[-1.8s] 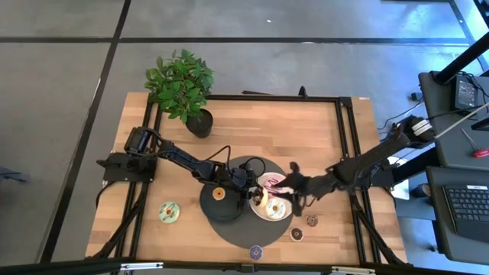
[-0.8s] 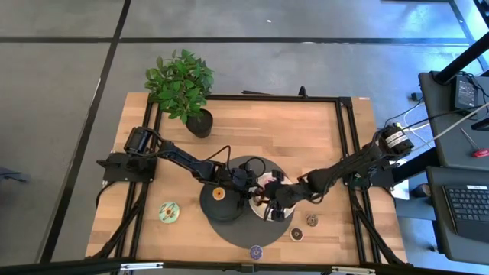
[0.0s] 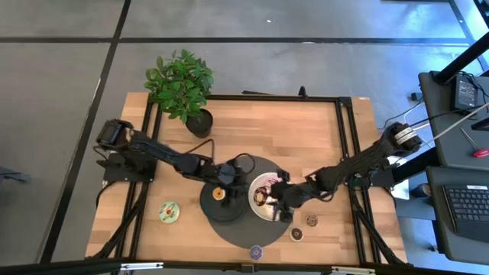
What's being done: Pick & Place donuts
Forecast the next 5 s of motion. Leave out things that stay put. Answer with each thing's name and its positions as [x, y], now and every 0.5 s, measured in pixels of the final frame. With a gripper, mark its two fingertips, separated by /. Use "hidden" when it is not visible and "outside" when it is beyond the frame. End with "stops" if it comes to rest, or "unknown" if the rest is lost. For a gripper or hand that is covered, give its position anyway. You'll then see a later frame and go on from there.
robot's left gripper: [247, 186]/[246, 194] [219, 195]/[217, 203] [214, 196]/[213, 204] [216, 190]/[216, 199] stops
robot's right gripper: [267, 205]/[267, 198] [291, 199]/[292, 192] [310, 212]/[312, 206] [314, 222]/[316, 216] [313, 224]/[315, 218] [311, 224]/[313, 218] [311, 220]/[314, 217] stops

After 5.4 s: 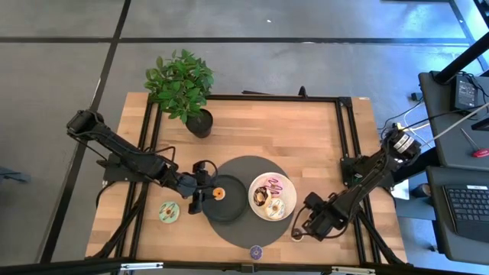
small brown sprinkled donut: hidden hidden hidden [246, 186] [232, 191] [229, 194] stops
robot's left gripper: [217, 188]/[217, 196] [217, 188]/[217, 197] [217, 189]/[216, 197] [208, 196]/[207, 204] [207, 196]/[206, 204] [207, 196]/[206, 204] [207, 196]/[206, 204] [206, 196]/[206, 204] [206, 196]/[206, 204] [212, 191]/[212, 199] [220, 193]/[221, 202]
robot's right gripper: [316, 217]/[317, 216] [312, 210]/[313, 208] [279, 192]/[279, 190] [246, 185]/[246, 182] [233, 189]/[233, 187] [230, 192]/[230, 190] stops

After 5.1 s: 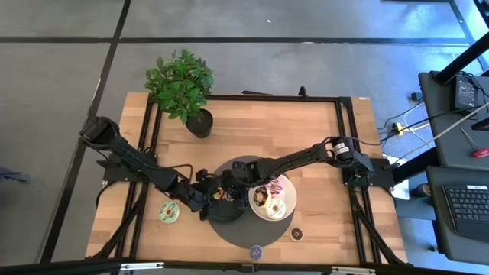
robot's left gripper: [221, 192]/[222, 201] [224, 186]/[226, 194] [226, 187]/[228, 194] [225, 186]/[228, 194] [225, 186]/[228, 194] [227, 186]/[230, 194] [220, 190]/[221, 198] [213, 197]/[213, 206] [213, 197]/[213, 205] [221, 181]/[222, 190] [224, 189]/[224, 198]
robot's right gripper: [231, 194]/[231, 187] [231, 194]/[231, 187] [231, 194]/[231, 187] [231, 194]/[231, 187] [231, 194]/[231, 187] [231, 194]/[231, 187] [243, 196]/[243, 189] [262, 196]/[262, 189] [292, 201]/[292, 194] [289, 188]/[290, 181] [280, 187]/[281, 180]

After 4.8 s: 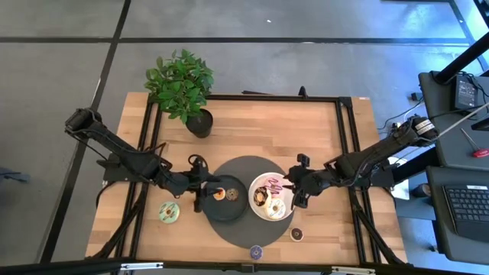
robot's left gripper: [222, 182]/[223, 190] [230, 203]/[225, 218] [232, 206]/[228, 221] [246, 219]/[240, 235] [262, 236]/[259, 253] [261, 238]/[259, 253] [259, 241]/[257, 253] [257, 241]/[256, 250] [256, 244]/[256, 249] [259, 250]/[259, 252] [237, 223]/[237, 224]
robot's right gripper: [283, 186]/[284, 179] [278, 196]/[279, 189] [279, 200]/[279, 193] [278, 200]/[279, 193] [281, 203]/[282, 196] stops

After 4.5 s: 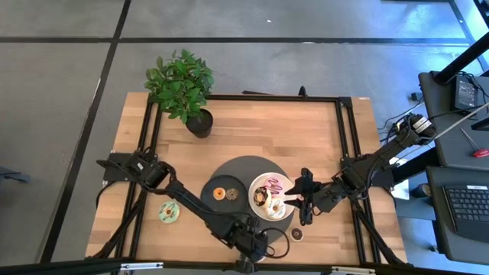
robot's left gripper: [259, 250]/[259, 252] [237, 223]/[237, 224] [229, 206]/[229, 206] [227, 202]/[227, 203] [223, 199]/[223, 200] [225, 201]/[226, 201] [225, 200]/[225, 201] [224, 203]/[224, 203] [224, 202]/[225, 204] [224, 200]/[225, 204] [239, 218]/[239, 223]
robot's right gripper: [285, 202]/[285, 195] [284, 202]/[285, 195] [284, 202]/[285, 195] [284, 202]/[285, 195] [284, 202]/[285, 195] [284, 202]/[285, 195] [284, 202]/[285, 195] [284, 202]/[285, 195] [284, 202]/[285, 195] [284, 202]/[285, 195] [295, 235]/[293, 227]

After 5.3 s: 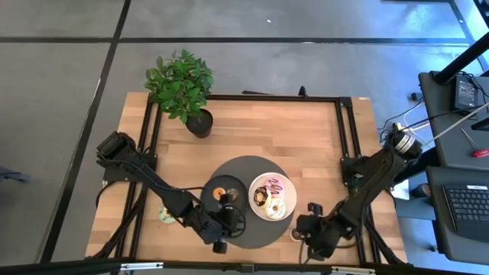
small dark chocolate donut: [296, 234] [296, 234] [296, 234] hidden hidden hidden hidden [283, 219] [247, 202] [229, 192] [225, 196]
robot's left gripper: [244, 223]/[244, 229] [244, 224]/[243, 229] [244, 224]/[243, 229] [244, 224]/[243, 229] [244, 224]/[243, 229] [243, 225]/[243, 229] [243, 225]/[242, 230] [235, 228]/[234, 233] [212, 225]/[211, 231] [206, 226]/[205, 232] [206, 225]/[206, 231]
robot's right gripper: [301, 239]/[302, 231] [299, 236]/[300, 229] [296, 233]/[297, 226] [298, 233]/[299, 226] [299, 230]/[299, 228] [300, 230]/[300, 230] [303, 226]/[303, 226] [286, 214]/[286, 214] [250, 199]/[250, 199] [230, 187]/[230, 187] [226, 195]/[226, 194]

